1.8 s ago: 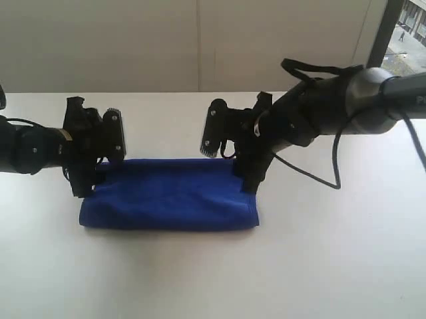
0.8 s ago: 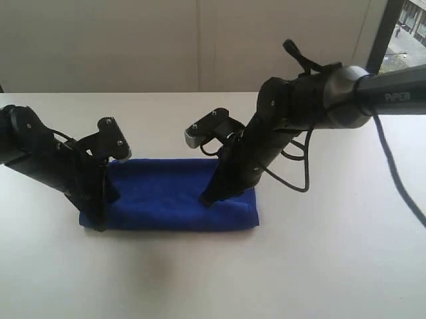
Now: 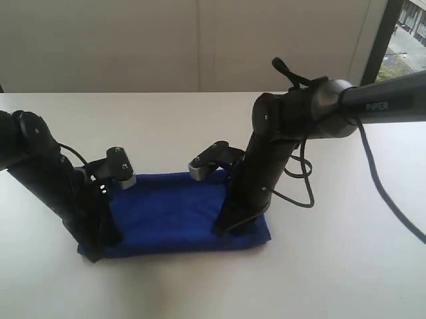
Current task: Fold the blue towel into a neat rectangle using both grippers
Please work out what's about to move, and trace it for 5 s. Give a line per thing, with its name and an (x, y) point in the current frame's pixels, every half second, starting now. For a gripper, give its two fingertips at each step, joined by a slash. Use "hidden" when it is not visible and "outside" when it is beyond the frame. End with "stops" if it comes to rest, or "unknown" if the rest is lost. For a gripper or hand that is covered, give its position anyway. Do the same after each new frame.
blue towel: (174, 214) (179, 223) (179, 223) (179, 223) (178, 221) (178, 220) (178, 219) (177, 218) (179, 216) (184, 216) (186, 217)
robot's left gripper: (118, 241)/(119, 242) (114, 233)/(115, 234) (119, 184)/(120, 186) (119, 188)/(120, 190) (118, 191)/(119, 193) (117, 186)/(119, 188) (117, 166)/(119, 167) (120, 200)/(121, 201) (126, 197)/(128, 199) (130, 198)/(131, 199) (126, 179)/(136, 188)
robot's right gripper: (232, 237)/(232, 237) (236, 243)/(236, 243) (223, 199)/(223, 199) (240, 184)/(240, 184) (240, 189)/(240, 189) (240, 183)/(240, 183) (233, 170)/(237, 167) (237, 214)/(237, 214) (242, 214)/(242, 214) (246, 213)/(247, 213) (246, 217)/(256, 205)

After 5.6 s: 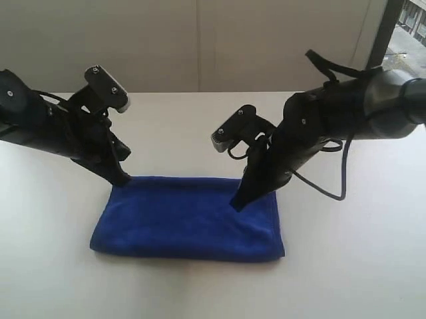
robot's left gripper: (126, 152)/(132, 156) (122, 130)/(123, 131) (121, 131)/(122, 132) (106, 94)/(108, 96) outside outside outside outside outside outside outside
robot's right gripper: (248, 189)/(249, 188) (243, 201)/(243, 201) (245, 202)/(245, 202) (245, 156)/(245, 156) (299, 82)/(300, 82) outside outside outside stops

